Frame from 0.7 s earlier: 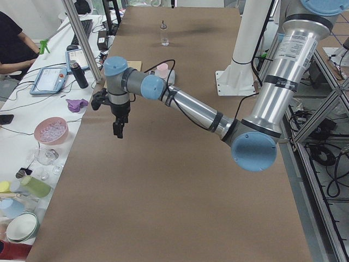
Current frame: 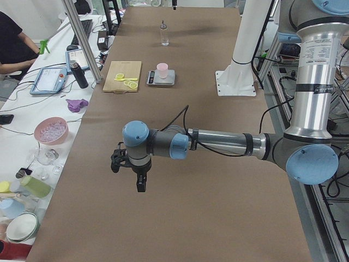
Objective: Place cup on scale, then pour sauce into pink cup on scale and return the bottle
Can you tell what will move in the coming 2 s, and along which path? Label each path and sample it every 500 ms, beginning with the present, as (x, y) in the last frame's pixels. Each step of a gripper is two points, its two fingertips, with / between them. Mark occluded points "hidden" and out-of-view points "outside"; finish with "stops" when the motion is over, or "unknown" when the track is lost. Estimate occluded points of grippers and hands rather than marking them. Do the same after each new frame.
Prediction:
robot's left gripper: (143, 187)/(145, 169) (148, 193)/(148, 173) (149, 190)/(149, 170) (152, 193)/(152, 173) (153, 193)/(152, 173)

